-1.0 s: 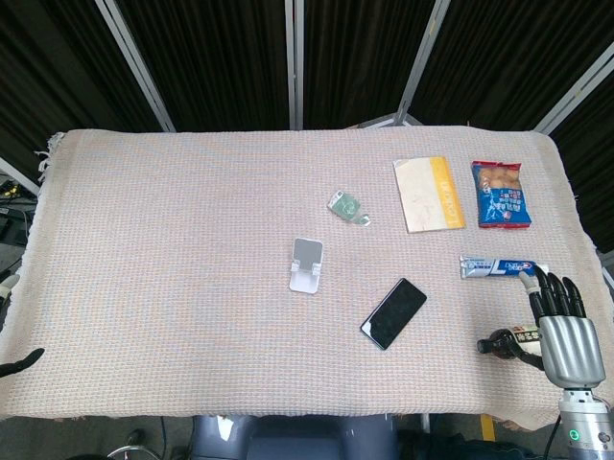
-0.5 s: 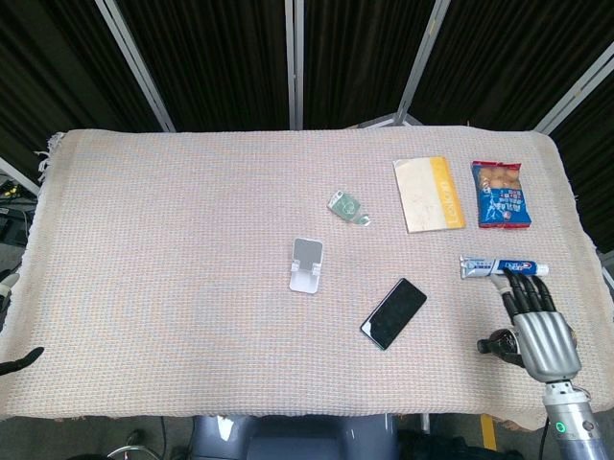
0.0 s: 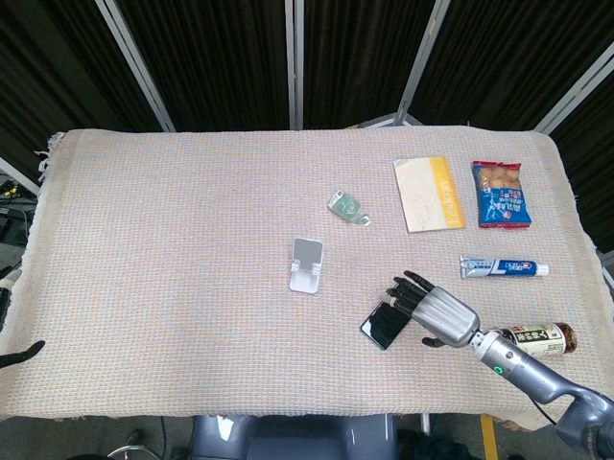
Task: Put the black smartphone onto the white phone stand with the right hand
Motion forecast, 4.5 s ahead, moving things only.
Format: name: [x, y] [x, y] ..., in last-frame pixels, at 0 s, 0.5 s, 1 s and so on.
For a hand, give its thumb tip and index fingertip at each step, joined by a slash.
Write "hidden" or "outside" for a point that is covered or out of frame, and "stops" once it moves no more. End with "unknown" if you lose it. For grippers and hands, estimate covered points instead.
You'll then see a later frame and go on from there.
black smartphone: [393, 313] [393, 313] [400, 316] [401, 309] [384, 282] [337, 236] [307, 241] [311, 246] stops
right hand: [424, 340]/[383, 298] [415, 333]/[375, 310] [413, 330]/[379, 313] [410, 323]/[376, 308] [393, 296]/[361, 285] [353, 243]/[318, 225] [325, 242]/[286, 231] [330, 246]/[288, 238] [333, 249]/[285, 240] [336, 248]/[280, 240]

